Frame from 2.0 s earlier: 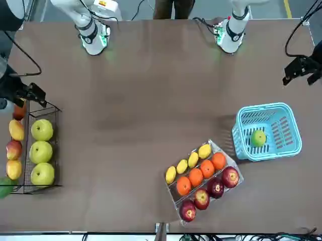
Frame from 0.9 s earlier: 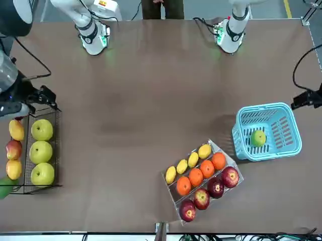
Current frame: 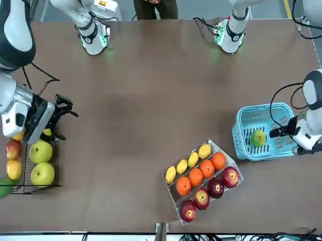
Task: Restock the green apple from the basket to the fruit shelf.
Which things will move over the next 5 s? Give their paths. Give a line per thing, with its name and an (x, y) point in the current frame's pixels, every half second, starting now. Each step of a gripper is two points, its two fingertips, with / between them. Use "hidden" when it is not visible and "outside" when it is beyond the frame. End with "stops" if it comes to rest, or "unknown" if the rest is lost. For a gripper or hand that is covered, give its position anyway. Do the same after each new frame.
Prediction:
green apple: (259, 138) (259, 138) (259, 138) (259, 138) (259, 138) (259, 138) (260, 139) (260, 139) (260, 140) (263, 136) (272, 128)
left gripper: (78, 116)/(65, 139) (88, 122)/(82, 148) (99, 119)/(95, 146) (105, 107)/(102, 135) (114, 100)/(114, 128) (123, 97)/(124, 124) (129, 92)/(130, 118) (131, 91)/(132, 117) (130, 96)/(130, 122) (130, 99)/(130, 125) (130, 99)/(130, 126)
right gripper: (270, 135)/(280, 134) (261, 132)/(269, 131) (257, 131)/(265, 130) (254, 132)/(262, 131) (253, 133)/(261, 132) (253, 134)/(261, 133) (253, 135)/(262, 134) (254, 136)/(262, 135) (253, 136)/(262, 135) (257, 133)/(265, 132) (265, 126)/(273, 124)

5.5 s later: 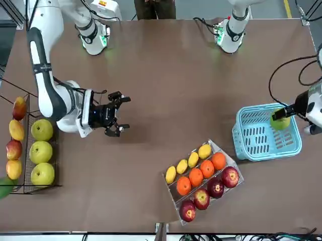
green apple: (280, 119) (239, 110) (199, 100) (171, 93) (158, 99) (146, 104) (142, 101) (141, 98) (140, 95) (129, 99) (109, 109)
left gripper: (130, 99)/(129, 126) (131, 100)/(130, 127) (132, 101)/(132, 127) (137, 99)/(137, 125) (139, 95)/(139, 121) (141, 92)/(142, 117) (143, 90)/(144, 114) (143, 87)/(146, 109) (141, 85)/(145, 106) (130, 88)/(135, 112) (110, 97)/(114, 123)
right gripper: (273, 118)/(282, 115) (234, 109)/(242, 105) (194, 98)/(203, 94) (166, 90)/(174, 86) (152, 96)/(160, 92) (140, 100)/(148, 95) (136, 97)/(143, 93) (135, 98)/(143, 93) (142, 101)/(151, 95) (171, 103)/(181, 94) (215, 110)/(226, 101)

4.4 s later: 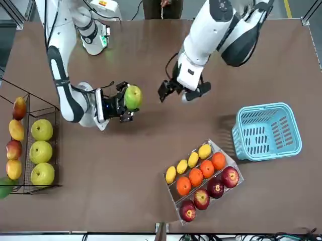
green apple: (133, 97) (112, 107) (97, 116) (86, 124) (74, 129) (58, 127) (41, 122) (16, 108) hidden hidden hidden
left gripper: (134, 86)/(139, 109) (113, 95)/(118, 120) (99, 103)/(101, 131) (90, 111)/(89, 138) (80, 116)/(71, 141) (66, 115)/(51, 138) (52, 113)/(29, 126) (29, 101)/(2, 109) outside outside outside
right gripper: (162, 101)/(171, 93) (207, 111)/(218, 101) (246, 108)/(259, 101) (268, 99)/(287, 94) (269, 94)/(292, 93) (268, 101)/(291, 101) (275, 102)/(298, 101) (280, 101)/(304, 101) (282, 101)/(306, 100) (283, 101)/(307, 100) (284, 100)/(308, 99)

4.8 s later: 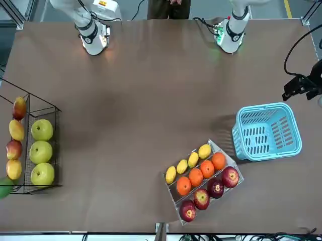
left gripper: outside outside outside outside outside outside outside outside outside (5, 127)/(5, 139) (29, 141)/(10, 147)

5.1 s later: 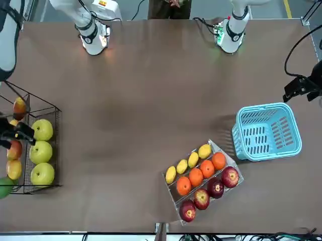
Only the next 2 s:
left gripper: (35, 144)/(10, 148) (47, 106)/(25, 104) (42, 101)/(19, 100) (36, 96)/(13, 95) (31, 92)/(8, 91)

